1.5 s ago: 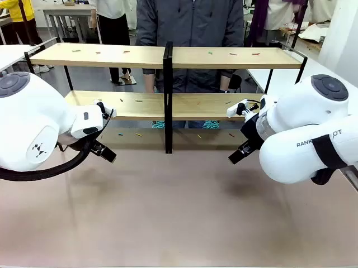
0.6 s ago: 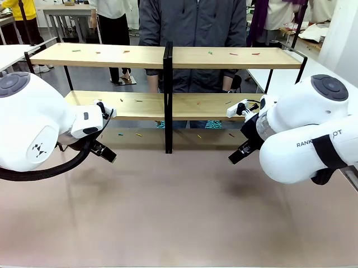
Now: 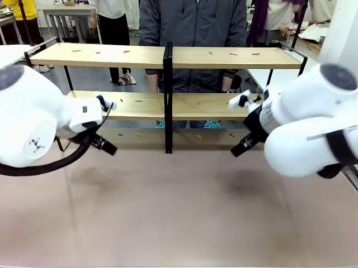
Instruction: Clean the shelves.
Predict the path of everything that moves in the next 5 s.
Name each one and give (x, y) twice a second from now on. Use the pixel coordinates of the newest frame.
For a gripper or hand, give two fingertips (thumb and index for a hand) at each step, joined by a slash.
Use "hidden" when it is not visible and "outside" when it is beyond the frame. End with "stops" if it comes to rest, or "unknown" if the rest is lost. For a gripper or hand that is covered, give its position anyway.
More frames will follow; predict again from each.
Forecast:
turquoise microfiber duster: (213, 121) (213, 120) (213, 120) (197, 96) (194, 58) (203, 15) (211, 1) (223, 3) (232, 15) (232, 22) (232, 20)
hand on the right: (219, 112)/(221, 118) (220, 111)/(221, 118) (220, 111)/(221, 118) (211, 91)/(211, 98) (204, 54)/(202, 60) (199, 9)/(196, 14) (205, 2)/(203, 5) (215, 11)/(208, 14) (238, 28)/(208, 20) (237, 33)/(209, 20) (237, 31)/(208, 17)
robot's left gripper: (111, 150)/(91, 138) (88, 77)/(62, 58) (49, 36)/(18, 18) (57, 42)/(26, 26) (56, 51)/(23, 39) (57, 46)/(21, 35) stops
robot's right gripper: (253, 138)/(234, 151) (314, 71)/(286, 91) (322, 57)/(292, 77) (316, 57)/(287, 76) (314, 60)/(285, 79) (311, 63)/(283, 81) (311, 63)/(283, 81) (310, 65)/(282, 81) (292, 78)/(265, 82) (299, 58)/(271, 60) (300, 52)/(272, 54)

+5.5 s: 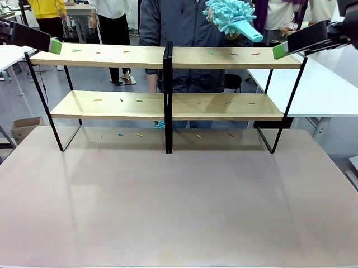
hand on the right: (237, 30)/(209, 13) (237, 29)/(209, 11) (237, 29)/(209, 10) (237, 28)/(208, 9) (237, 28)/(208, 8) (238, 28)/(209, 9) (239, 29)/(210, 9) (239, 29)/(210, 9) (239, 30)/(210, 10) (240, 31)/(206, 10) (231, 78)/(215, 69)
robot's right gripper: (302, 52)/(274, 52) (313, 52)/(285, 52) (312, 52)/(284, 52) (304, 48)/(281, 36) (296, 27)/outside (266, 49)/(258, 20) (249, 37)/(246, 5) (244, 34)/(241, 18) (242, 35)/(240, 22) (241, 33)/(240, 29) outside

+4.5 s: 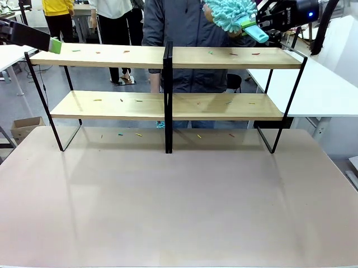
turquoise microfiber duster: (235, 16) hidden hidden hidden hidden hidden hidden hidden hidden (353, 52) (337, 92)
turquoise microfiber duster: (162, 126) (159, 127) (157, 129) (157, 126) (158, 124) (158, 121) (158, 118) (154, 116) (130, 116) (101, 118) (92, 118)
hand on the left: (161, 118)/(158, 123) (158, 121)/(155, 126) (155, 123)/(151, 128) (156, 116)/(152, 120) (157, 109)/(153, 112) (157, 101)/(153, 104) (158, 94)/(154, 97) (156, 88)/(152, 91) (140, 90)/(135, 93) (121, 92)/(116, 94) (118, 92)/(111, 94)
hand on the right: (240, 31)/(206, 10) (231, 78)/(215, 69) (222, 124)/(224, 128) (220, 119)/(222, 124) (218, 114)/(220, 121) (217, 110)/(218, 117) (215, 105)/(216, 113) (216, 102)/(216, 110) (222, 106)/(223, 114) (219, 103)/(218, 112) (220, 104)/(219, 113)
robot's right gripper: (241, 33)/(240, 29) outside outside outside outside outside outside outside outside outside outside

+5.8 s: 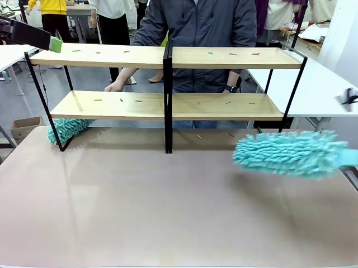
turquoise microfiber duster: (313, 155) (286, 154) (259, 152) (248, 151) (242, 149) (236, 148) (259, 146) (267, 149) (270, 152) (282, 154) (327, 150)
turquoise microfiber duster: (78, 118) (101, 116) (125, 113) hidden hidden hidden (153, 118) (143, 90) (129, 55) (103, 29) (36, 55)
hand on the left: (113, 92)/(105, 94) (127, 93)/(119, 94) (141, 93)/(133, 94) (147, 101)/(139, 103) (150, 112)/(144, 115) (154, 122)/(149, 126) (147, 106)/(143, 111) (135, 72)/(129, 78) (121, 36)/(115, 42) (99, 7)/(92, 14) (52, 18)/(43, 21)
hand on the right: (221, 105)/(220, 113) (219, 104)/(217, 112) (216, 102)/(215, 111) (217, 106)/(216, 113) (218, 111)/(218, 117) (219, 115)/(219, 120) (218, 117)/(216, 123) stops
robot's right gripper: outside (308, 183)/(306, 182) (287, 169)/(285, 169) (263, 175)/(261, 175) (241, 171)/(239, 171) (245, 167)/(243, 166) (270, 166)/(266, 165) (283, 164)/(280, 164) (270, 166)/(267, 165) (299, 174)/(296, 173) outside

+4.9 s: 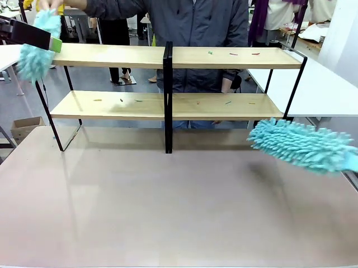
turquoise microfiber duster: (322, 151) (336, 145) (334, 120) hidden hidden hidden hidden hidden (341, 52) (344, 57) hidden
turquoise microfiber duster: (40, 40) (48, 52) (120, 32) (150, 104) hidden (159, 125) (185, 95) (217, 59) (238, 30) (218, 30) (205, 39)
folded green paper scrap: (210, 53) (210, 53) (210, 53) (210, 53) (210, 53) (210, 53) (210, 53) (210, 53) (210, 53) (210, 53) (204, 64)
pink paper scrap: (233, 54) (233, 54) (233, 54) (233, 54) (233, 54) (233, 54) (233, 54) (233, 54) (233, 54) (229, 55) (211, 89)
red paper scrap: (256, 54) (256, 54) (256, 54) (256, 54) (256, 54) (256, 54) (256, 54) (256, 54) (253, 54) (238, 55) hidden
hand on the left: (55, 8)/(46, 13) (56, 18)/(46, 20) (102, 25)/(98, 33) (138, 95)/(134, 101) (148, 121)/(144, 126) (154, 116)/(151, 121) (174, 87)/(171, 93) (198, 52)/(195, 61) (212, 24)/(209, 34) (192, 19)/(188, 28) (177, 21)/(172, 31)
hand on the right: (217, 116)/(213, 123) (216, 117)/(213, 124) (212, 119)/(210, 126) (211, 121)/(210, 127) (215, 123)/(216, 129) (215, 119)/(213, 125) (220, 116)/(217, 122) (226, 113)/(224, 120) (230, 111)/(229, 118) stops

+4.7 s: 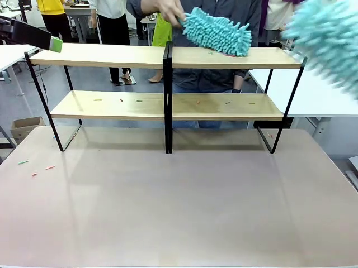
turquoise microfiber duster: (346, 59) hidden hidden (322, 150) (287, 187) (261, 181) (178, 170) (182, 171) (165, 147) (148, 123) (141, 109)
turquoise microfiber duster: (210, 31) (201, 45) (207, 32) (201, 73) (176, 120) hidden hidden (162, 127) hidden hidden hidden
folded green paper scrap: (210, 53) (200, 72) (211, 148) (214, 166) hidden hidden (214, 166) stops
pink paper scrap: (227, 55) (200, 111) (177, 152) (172, 160) hidden hidden hidden hidden hidden (172, 160) (172, 160)
red paper scrap: (232, 55) hidden (195, 171) (195, 171) hidden hidden hidden hidden hidden (195, 171) (195, 171)
hand on the left: (184, 17)/(179, 26) (172, 25)/(168, 35) (175, 17)/(170, 29) (180, 63)/(175, 71) (162, 110)/(159, 116) (154, 123)/(151, 128) (155, 122)/(151, 127) (161, 113)/(159, 119) (172, 85)/(170, 91) (184, 56)/(180, 62) (189, 43)/(185, 49)
hand on the right: (230, 111)/(229, 118) (230, 111)/(228, 117) (228, 111)/(226, 118) (224, 113)/(222, 119) (221, 120)/(220, 126) (220, 123)/(221, 128) (220, 122)/(221, 128) (221, 118)/(220, 124) outside outside outside
robot's right gripper: outside outside outside outside outside (326, 217)/(329, 221) (213, 185)/(212, 187) (228, 196)/(226, 198) (182, 165)/(179, 166) (159, 138)/(156, 138) (150, 131)/(146, 131)

